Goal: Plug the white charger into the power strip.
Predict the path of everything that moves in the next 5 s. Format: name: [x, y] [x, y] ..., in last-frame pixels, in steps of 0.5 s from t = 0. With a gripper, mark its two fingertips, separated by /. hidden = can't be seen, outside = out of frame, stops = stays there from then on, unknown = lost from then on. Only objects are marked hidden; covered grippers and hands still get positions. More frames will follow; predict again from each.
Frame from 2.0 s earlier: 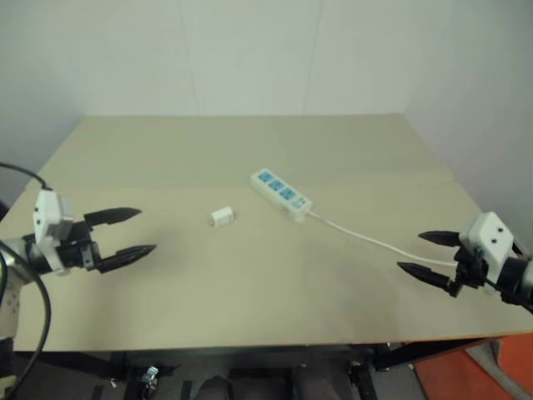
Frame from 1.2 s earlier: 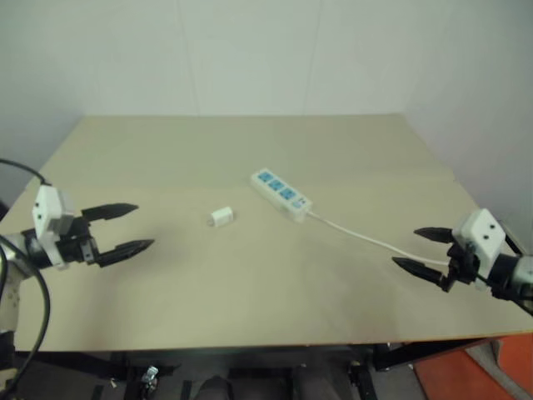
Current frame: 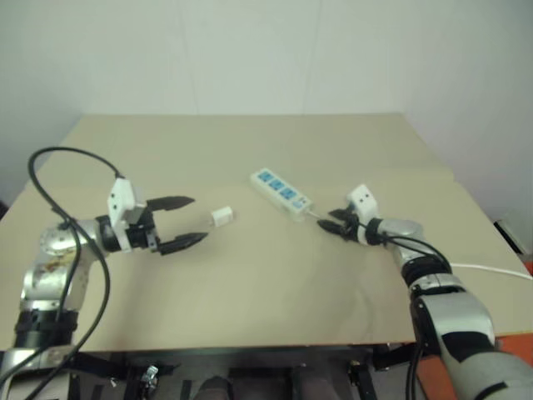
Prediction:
white power strip with blue sockets: [281, 194] [289, 201] [316, 228] [317, 230] [317, 230] [314, 231] [314, 230] [308, 257] [263, 270] [245, 268] [242, 267]
left gripper: [195, 200]/[208, 234] [200, 206]/[214, 240] [211, 208]/[223, 241] [216, 206]/[228, 238] [218, 205]/[231, 237] [217, 207]/[230, 239] [217, 205]/[231, 238] [212, 158]/[231, 191] [224, 169]/[236, 197] [229, 191]/[238, 217] [225, 200]/[238, 223]
right gripper: [328, 213]/[316, 222] [333, 228]/[331, 230] [364, 260]/[360, 263] [364, 243]/[347, 254] [355, 230]/[332, 245] [340, 235]/[319, 250] [340, 236]/[320, 249] [341, 250]/[329, 278] [296, 254]/[291, 286] [277, 253]/[271, 285] [276, 255]/[268, 287]

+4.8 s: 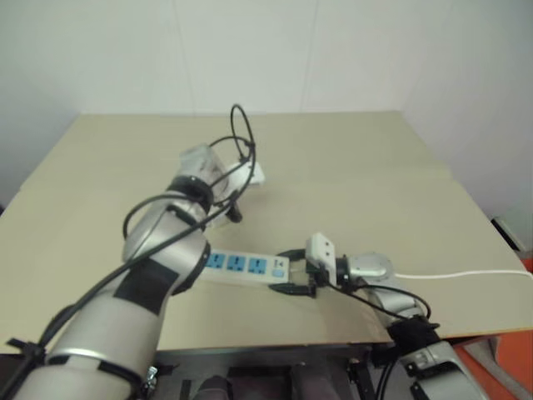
white power strip with blue sockets: [242, 267] [242, 266] [242, 266] [241, 271] [229, 277] [223, 275] [223, 275] [223, 275] [223, 275] [221, 276] [218, 276]
white charger: [222, 217] [222, 217] [220, 216] [243, 180] [253, 207] [235, 237] [235, 262] [237, 264] [239, 266] [236, 267] [231, 269]
left gripper: [227, 198]/[240, 222] [223, 202]/[236, 225] [221, 208]/[230, 224] [249, 172]/[255, 181] [263, 194]/[265, 205] [246, 221]/[245, 234] [246, 248]/[245, 262] [248, 251]/[247, 264] [250, 253]/[249, 265] [247, 255]/[247, 267] [241, 257]/[242, 270]
right gripper: [276, 255]/[268, 287] [276, 256]/[267, 287] [276, 256]/[266, 287] [275, 260]/[266, 292] [263, 260]/[256, 294] [257, 259]/[251, 292] [257, 259]/[250, 292] [257, 260]/[249, 292] [257, 260]/[249, 292] [255, 261]/[247, 293] [252, 261]/[245, 294]

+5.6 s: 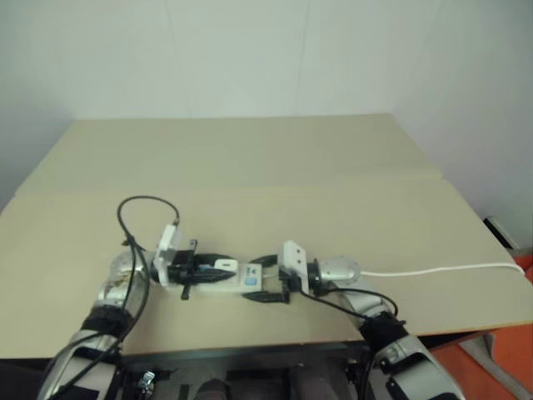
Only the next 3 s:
white power strip with blue sockets: [215, 277] [217, 278] [219, 278] [220, 278] [223, 274] stops
white charger: [226, 271] [229, 272] [232, 273] [233, 273] [236, 268] [238, 264] [238, 264]
left gripper: [234, 259]/[236, 273] [231, 257]/[232, 278] [226, 254]/[227, 283] [222, 251]/[222, 285] [214, 243]/[213, 279] [175, 242]/[174, 285] [151, 244]/[151, 291]
right gripper: [248, 262]/[242, 295] [251, 263]/[244, 296] [253, 264]/[246, 296] [254, 264]/[247, 297] [273, 256]/[267, 290] [326, 256]/[323, 297] [356, 259]/[352, 304]

